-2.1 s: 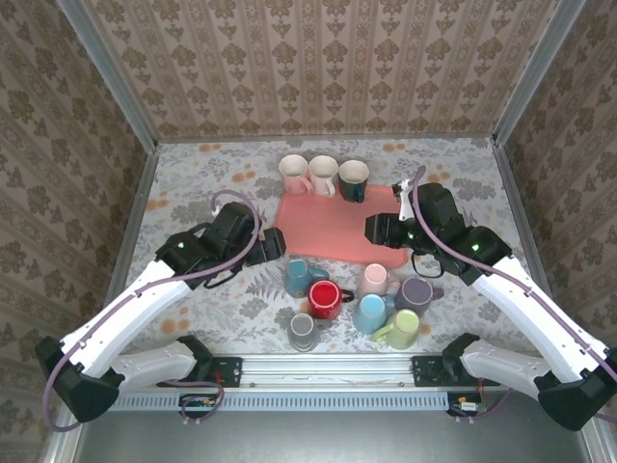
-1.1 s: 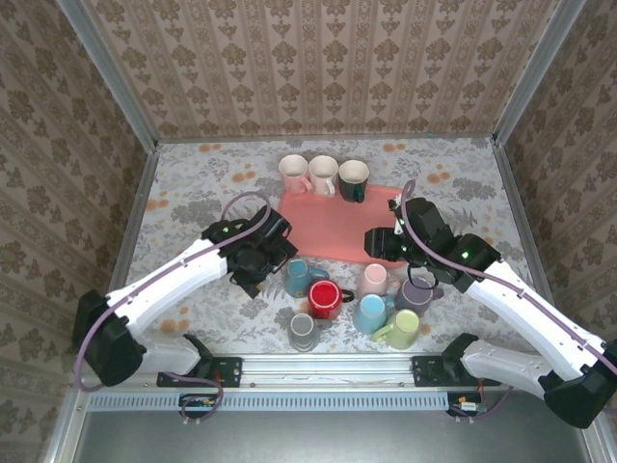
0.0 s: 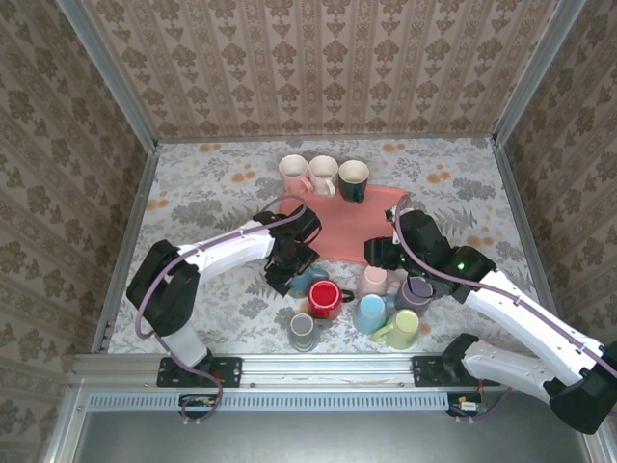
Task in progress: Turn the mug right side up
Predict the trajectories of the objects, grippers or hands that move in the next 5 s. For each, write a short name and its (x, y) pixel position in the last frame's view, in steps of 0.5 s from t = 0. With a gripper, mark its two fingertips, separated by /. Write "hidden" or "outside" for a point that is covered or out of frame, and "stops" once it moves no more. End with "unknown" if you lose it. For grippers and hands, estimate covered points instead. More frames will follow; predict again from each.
blue mug with red flower: (301, 278) (276, 257) (252, 237) (242, 223) (255, 218) (262, 217) (261, 218) (277, 215) (317, 205) (359, 194) (373, 191)
robot's left gripper: (288, 289)/(308, 267) (283, 284)/(299, 267) (240, 260)/(258, 242) (231, 223)/(251, 222) (243, 217)/(260, 224) (252, 218)/(266, 227) (253, 219)/(266, 229) (249, 221)/(264, 231) (210, 210)/(241, 210) (212, 217)/(249, 217) (213, 219)/(251, 222)
robot's right gripper: (368, 246)/(387, 244) (368, 249)/(387, 246) (359, 247)/(378, 244) (339, 236)/(355, 233) (309, 232)/(318, 233) (294, 230)/(302, 233) (281, 233)/(286, 235) (278, 233)/(279, 234) (311, 222)/(314, 222) (369, 214)/(373, 213) (390, 197)/(395, 196)

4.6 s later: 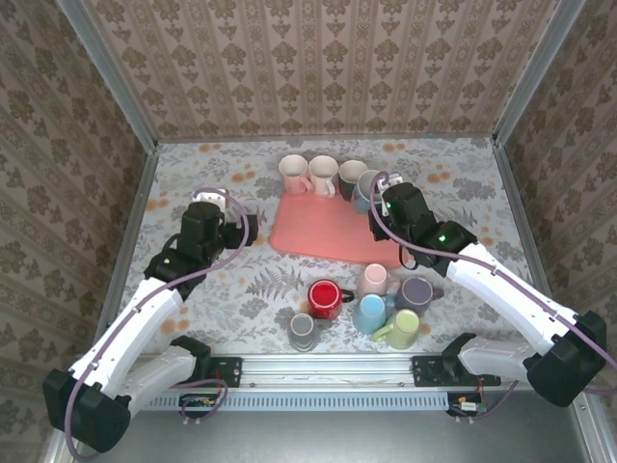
blue mug with red flower: (367, 192) (374, 191) (381, 190) (381, 188) stops
robot's left gripper: (211, 217)/(248, 218) (214, 220)/(251, 223) (214, 218)/(252, 222) (214, 218)/(252, 223) (216, 219)/(254, 225) (218, 219)/(256, 226) (234, 224)/(269, 234) (264, 247)/(292, 272) (291, 284)/(304, 320) (301, 301)/(309, 338) (304, 310)/(311, 343)
robot's right gripper: (375, 211)/(380, 210) (394, 195)/(399, 195) (385, 202)/(389, 202) (381, 198)/(386, 198) (377, 196)/(391, 197) (379, 186)/(397, 187) (346, 227)/(363, 221) (346, 239)/(363, 232) (340, 247)/(357, 238) (339, 253)/(354, 243) (339, 254)/(354, 243)

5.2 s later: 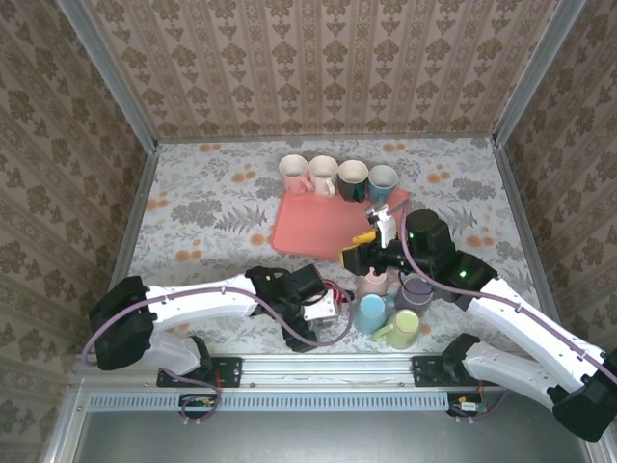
gray mug: (304, 332) (304, 330) (279, 290) (276, 240) (271, 237) (269, 238) (268, 238) (278, 233) (313, 210) (337, 205) (339, 202)
robot's left gripper: (304, 314)/(311, 342) (302, 313)/(307, 339) (283, 271)/(286, 301) (272, 232)/(275, 256) (268, 234)/(272, 256) (265, 233)/(271, 255) (263, 234)/(269, 255) (262, 231)/(271, 260) (244, 223)/(262, 253) (220, 206)/(255, 233) (217, 226)/(254, 245)
robot's right gripper: (339, 252)/(353, 241) (339, 251)/(353, 241) (343, 235)/(359, 228) (314, 232)/(328, 232) (290, 227)/(301, 235) (284, 233)/(291, 240) (282, 234)/(284, 236) (294, 227)/(296, 229) (334, 210)/(336, 211) (349, 210)/(353, 209) (351, 207)/(355, 205)

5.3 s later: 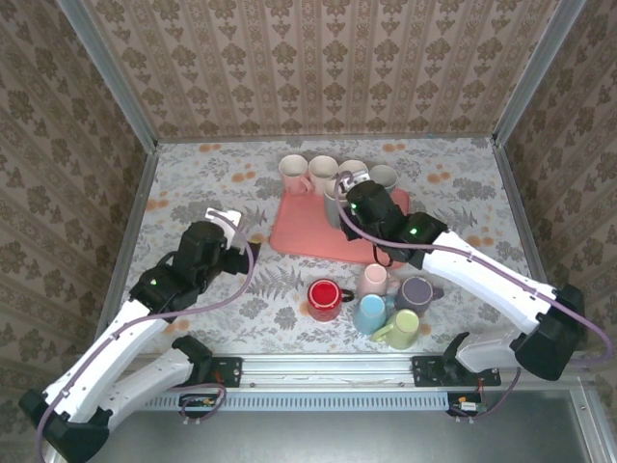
gray mug: (337, 204) (309, 206) (300, 201) (292, 197) stops
robot's left gripper: (213, 228)/(251, 241) (211, 232)/(249, 243) (213, 232)/(251, 243) (216, 232)/(253, 244) (217, 232)/(254, 244) (221, 233)/(258, 247) (251, 242)/(282, 263) (306, 234)/(329, 264) (352, 239)/(360, 265) (371, 246)/(372, 273) (381, 262)/(379, 289)
robot's right gripper: (347, 210)/(351, 209) (318, 217)/(322, 215) (302, 211)/(306, 210) (294, 206)/(298, 205) (289, 208)/(302, 205) (296, 198)/(316, 192) (343, 221)/(363, 215) (379, 227)/(399, 224) (404, 228)/(423, 227) (404, 231)/(423, 231) (404, 232)/(424, 232)

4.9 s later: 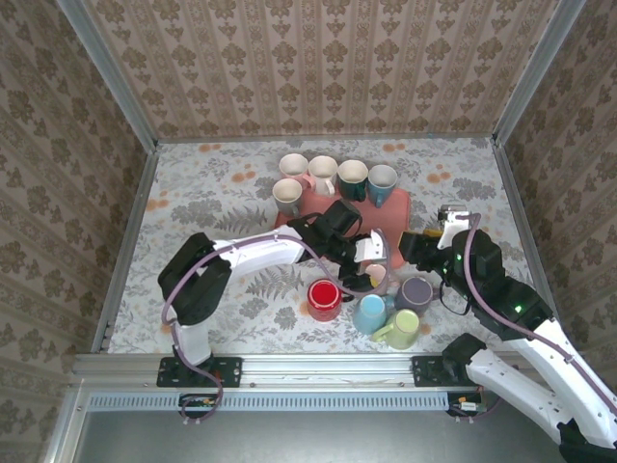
pale pink mug: (373, 282) (373, 281) (372, 278) (353, 262) (310, 240) (278, 240) (274, 245) (273, 246) (273, 249) (298, 235) (318, 224)
robot's left gripper: (380, 261)/(378, 288) (379, 261)/(378, 287) (378, 264)/(377, 285) (364, 244)/(364, 268) (307, 231)/(312, 258) (276, 241)/(279, 261) (273, 244)/(277, 264) (273, 243)/(278, 263) (273, 247)/(278, 267) (270, 242)/(280, 274) (248, 213)/(279, 245)
robot's right gripper: (404, 232)/(423, 232) (404, 233)/(423, 233) (402, 236)/(421, 236) (401, 233)/(420, 233) (383, 227)/(401, 227) (336, 221)/(350, 227) (309, 222)/(319, 234) (293, 234)/(301, 247) (289, 243)/(291, 246) (305, 237)/(307, 240) (338, 232)/(342, 231)

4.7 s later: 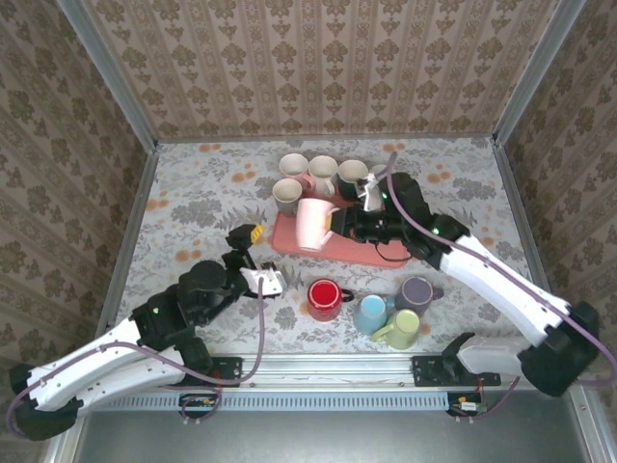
pale pink mug: (314, 224) (321, 224) (319, 216) (318, 216) (320, 211) (319, 209) (317, 203) stops
robot's left gripper: (264, 230)/(281, 266) (243, 223)/(275, 251) (245, 225)/(277, 253) (248, 227)/(280, 256) (249, 226)/(281, 255) (250, 227)/(281, 256) (251, 227)/(282, 256) (251, 227)/(282, 255) (253, 227)/(284, 255) (314, 252)/(328, 292) (361, 272)/(366, 311)
robot's right gripper: (327, 225)/(330, 226) (332, 232)/(336, 230) (325, 227)/(329, 225) (323, 227)/(327, 226) (323, 222)/(328, 221) (320, 225)/(330, 222) (318, 217)/(328, 215) (315, 216)/(327, 213) (321, 199)/(339, 194) (370, 198)/(388, 197) (395, 208)/(416, 209)

